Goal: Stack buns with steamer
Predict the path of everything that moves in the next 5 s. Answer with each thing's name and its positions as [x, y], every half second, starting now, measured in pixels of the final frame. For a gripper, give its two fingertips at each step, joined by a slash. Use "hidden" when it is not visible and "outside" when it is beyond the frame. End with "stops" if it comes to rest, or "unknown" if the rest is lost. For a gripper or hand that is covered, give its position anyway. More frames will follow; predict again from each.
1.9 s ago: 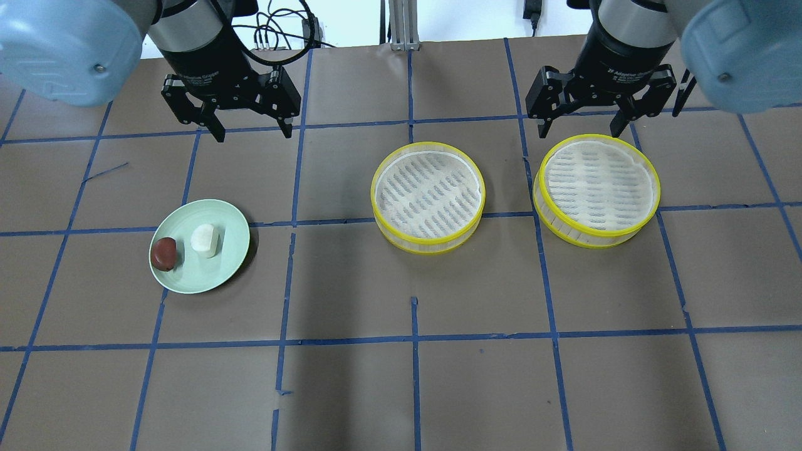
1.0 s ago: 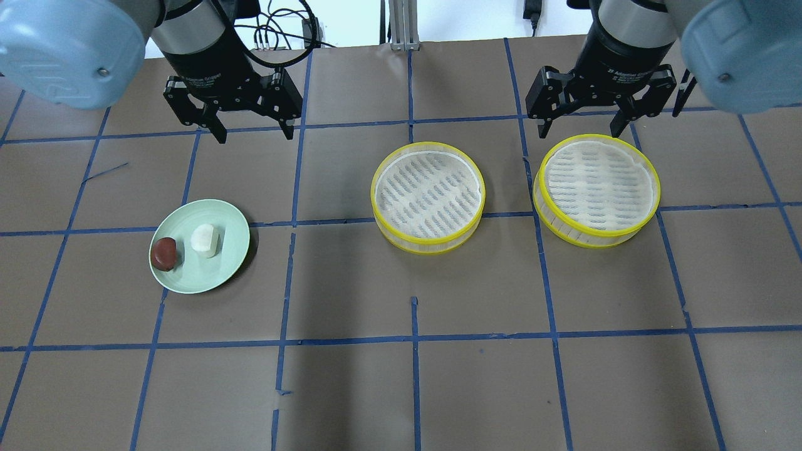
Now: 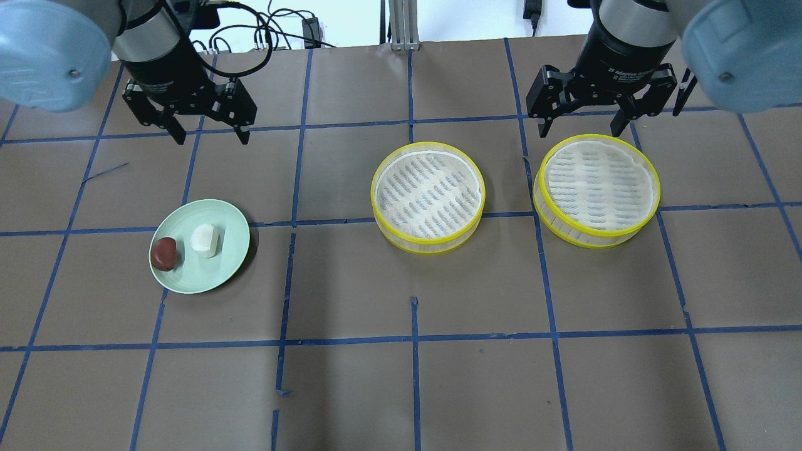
white bun: [204, 241] [204, 241] [204, 241] [204, 241] [204, 241] [204, 235] [250, 165] [381, 163] [405, 181] [411, 195] [394, 197]
robot's left gripper: [187, 140]/[246, 140] [173, 171]/[222, 171] [187, 209]/[229, 209] [192, 228]/[233, 228] [190, 235]/[227, 236] [203, 228]/[209, 228] [248, 161]/[252, 161] [378, 153]/[381, 152] [422, 182]/[426, 180] [407, 185]/[443, 173] [406, 175]/[444, 163]

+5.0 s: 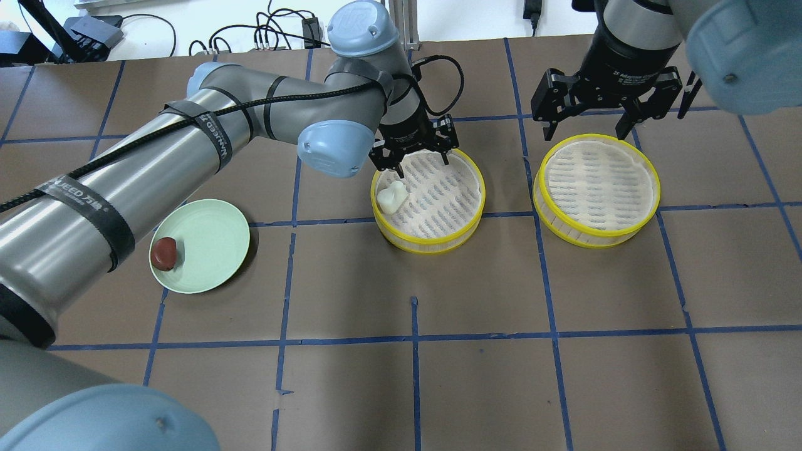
yellow-rimmed steamer basket: [597, 190] [597, 190] [597, 190] [597, 190] [597, 190] [597, 190] [602, 184] [613, 173] [560, 152] [460, 161] [424, 182]
robot's left gripper: [404, 173]/[443, 161] [312, 147]/[361, 141] [227, 134]/[284, 132] [216, 136]/[275, 135] [217, 137]/[276, 135] [218, 138]/[278, 136] [218, 138]/[279, 136] [218, 138]/[279, 136] [221, 142]/[281, 140] stops
robot's right gripper: [549, 133]/[616, 133] [603, 136]/[670, 139] [682, 195]/[743, 199] [674, 204]/[729, 207] [653, 175]/[700, 178] [648, 182]/[674, 183] [657, 183]/[661, 183] [672, 165]/[676, 165] [625, 136]/[629, 136] [514, 154]/[518, 154] [483, 173]/[487, 173]

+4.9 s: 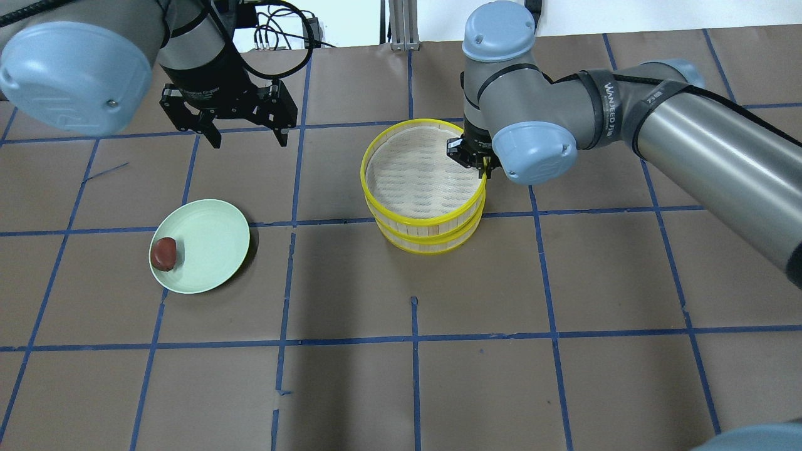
robot's left gripper: [222, 143]/[283, 141] [222, 143]/[282, 140] [221, 143]/[282, 140] [221, 143]/[282, 140] [221, 143]/[282, 140] [220, 144]/[281, 142] [194, 162]/[249, 161] [168, 190]/[214, 191] [157, 211]/[200, 214] [152, 239]/[193, 239] [154, 248]/[192, 249]
robot's right gripper: [484, 171]/[489, 171] [486, 176]/[490, 176] [487, 174]/[491, 174] [487, 172]/[491, 172] [485, 172]/[496, 171] [492, 152]/[543, 152] [546, 142]/[616, 141] [570, 141]/[641, 141] [580, 145]/[653, 144] [578, 145]/[650, 145] [573, 148]/[645, 147]

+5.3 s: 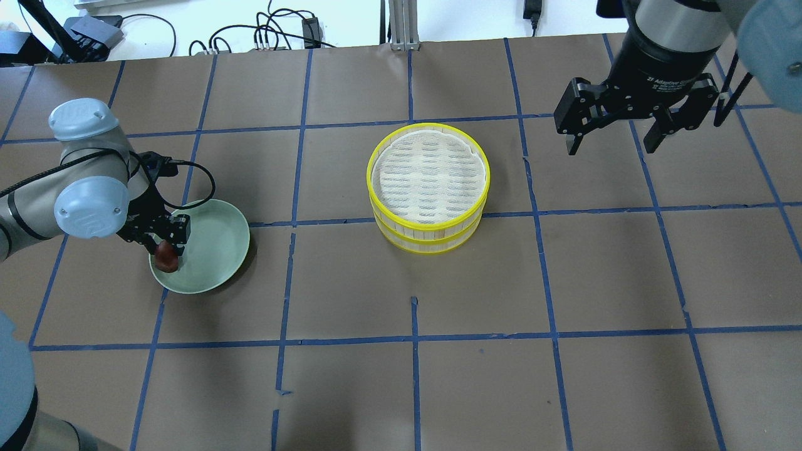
brown bun: [167, 256] [165, 250] [205, 180] [324, 144] [418, 168] [430, 177] stops
robot's left gripper: [154, 251]/[185, 252] [165, 247]/[169, 247] [193, 177]/[197, 177] [323, 135]/[326, 134] [419, 159]/[423, 157] [426, 169]/[442, 165] [402, 157]/[452, 143] [281, 136]/[339, 133] [173, 156]/[242, 156] [191, 197]/[256, 197] [204, 183]/[269, 182]
robot's right gripper: [573, 148]/[644, 147] [572, 147]/[644, 146] [573, 147]/[645, 146] [554, 154]/[626, 150] stops

